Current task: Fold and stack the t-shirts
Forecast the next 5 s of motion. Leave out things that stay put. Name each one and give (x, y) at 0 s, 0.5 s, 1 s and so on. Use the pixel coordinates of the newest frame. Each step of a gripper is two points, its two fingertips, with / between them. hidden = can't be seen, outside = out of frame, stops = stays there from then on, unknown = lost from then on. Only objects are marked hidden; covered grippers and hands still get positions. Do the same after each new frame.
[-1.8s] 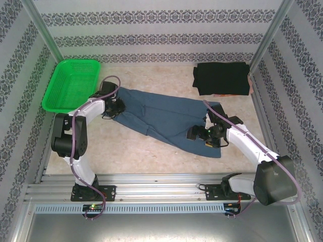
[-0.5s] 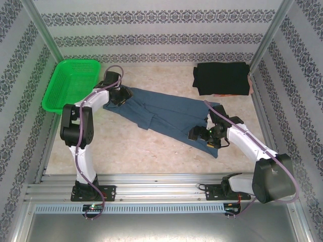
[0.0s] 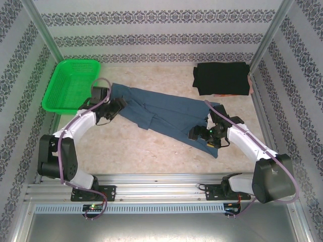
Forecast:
robot's left gripper: (120, 111)/(127, 104) (123, 115)/(127, 110) (125, 107)/(125, 107) (123, 115)/(123, 114) (120, 116)/(127, 110) (116, 131)/(122, 125) (116, 130)/(120, 126) (117, 129)/(120, 125) (120, 119)/(121, 118) (120, 115)/(121, 115) (115, 121)/(119, 117)
robot's right gripper: (191, 139)/(207, 145) (191, 139)/(207, 145) (191, 139)/(207, 144) (192, 138)/(207, 144) (191, 137)/(206, 143) (191, 137)/(206, 143) (194, 138)/(210, 145) (195, 138)/(210, 145) (196, 138)/(211, 145) (198, 138)/(212, 146) (204, 140)/(218, 150)

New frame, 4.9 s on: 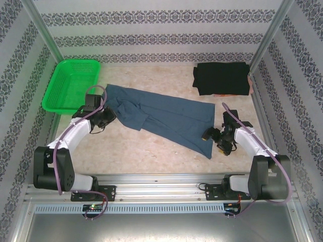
robot's left gripper: (115, 117)/(117, 116) (118, 115)/(123, 111) (119, 113)/(123, 110) (117, 117)/(121, 113) (117, 118)/(120, 116) (118, 116)/(118, 116) (118, 111)/(118, 111) (116, 116)/(116, 116) (114, 119)/(114, 119) (109, 129)/(109, 129) (102, 131)/(102, 130)
robot's right gripper: (205, 141)/(219, 151) (203, 137)/(217, 148) (202, 137)/(216, 148) (202, 137)/(216, 147) (202, 137)/(216, 147) (203, 138)/(217, 148) (207, 142)/(221, 153) (204, 154)/(215, 164) (207, 157)/(212, 163) (212, 158)/(212, 158) (215, 152)/(215, 152)

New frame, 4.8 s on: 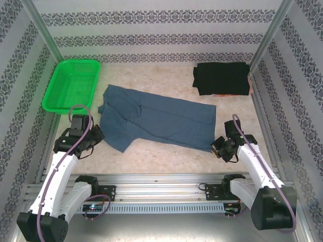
robot's left gripper: (103, 134)/(103, 134) (102, 120)/(103, 120) (106, 108)/(106, 108) (111, 96)/(111, 96) (116, 90)/(116, 90) (118, 91)/(118, 91) (117, 90)/(117, 90) (117, 82)/(118, 82) (118, 84)/(122, 83) (113, 89)/(126, 81) (102, 124)/(113, 115)
robot's right gripper: (214, 153)/(214, 153) (215, 146)/(216, 146) (217, 139)/(217, 139) (217, 138)/(217, 138) (217, 139)/(217, 139) (216, 137)/(216, 137) (216, 132)/(217, 133) (217, 132)/(217, 132) (215, 125)/(219, 129) (213, 121)/(226, 131) (206, 134)/(217, 144)

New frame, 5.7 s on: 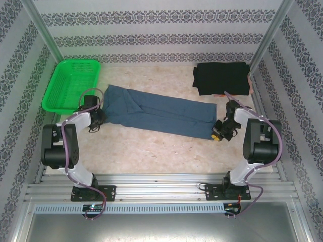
blue t-shirt: (156, 114) (163, 117) (168, 119) stops
robot's left gripper: (103, 120)/(103, 120) (95, 130)/(95, 130) (128, 114)/(136, 108) (142, 116)/(147, 110) (147, 111)/(148, 110) (152, 98)/(152, 97) (145, 112)/(150, 106) (142, 117)/(146, 111) (145, 113)/(146, 111) (146, 114)/(146, 114) (153, 99)/(153, 99)
robot's right gripper: (214, 139)/(214, 139) (222, 141)/(222, 141) (214, 130)/(229, 140) (200, 121)/(214, 127) stops

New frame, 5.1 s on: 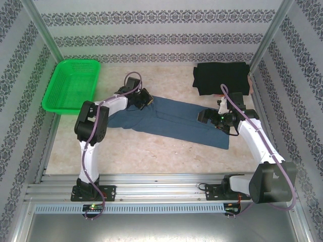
blue t-shirt: (168, 119) (168, 119) (169, 118) (174, 113) (172, 113) (161, 115) stops
robot's left gripper: (154, 99)/(154, 99) (155, 101)/(161, 93) (133, 112)/(139, 106) (135, 101)/(140, 97) (148, 80)/(152, 76) (148, 78)/(153, 71) (133, 92)/(141, 85) (134, 159)/(141, 153) (139, 166)/(146, 160) (146, 163)/(149, 160) (144, 159)/(145, 159)
robot's right gripper: (200, 120)/(215, 127) (202, 124)/(217, 130) (210, 122)/(224, 129) (201, 129)/(211, 135) (173, 138)/(183, 145) (148, 142)/(158, 152) (177, 134)/(190, 140) (182, 158)/(192, 162) (176, 159)/(186, 162) (179, 160)/(184, 162) (180, 160)/(180, 160)

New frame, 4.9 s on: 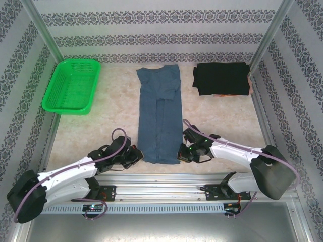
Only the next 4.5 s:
blue t-shirt: (160, 114) (159, 124) (159, 113) (159, 107) (159, 105) stops
robot's left gripper: (145, 158)/(145, 158) (145, 172)/(145, 172) (143, 151)/(143, 150) (141, 123)/(141, 123) (144, 110)/(144, 110) (145, 109)/(145, 109) (140, 89)/(147, 80) (137, 129)/(143, 122) (141, 134)/(147, 128) (145, 128)/(146, 128)
robot's right gripper: (179, 160)/(180, 160) (181, 167)/(182, 168) (181, 145)/(182, 146) (178, 118)/(178, 118) (179, 109)/(179, 109) (177, 104)/(177, 104) (179, 87)/(186, 92) (181, 124)/(188, 129) (179, 129)/(185, 133) (178, 128)/(178, 128)

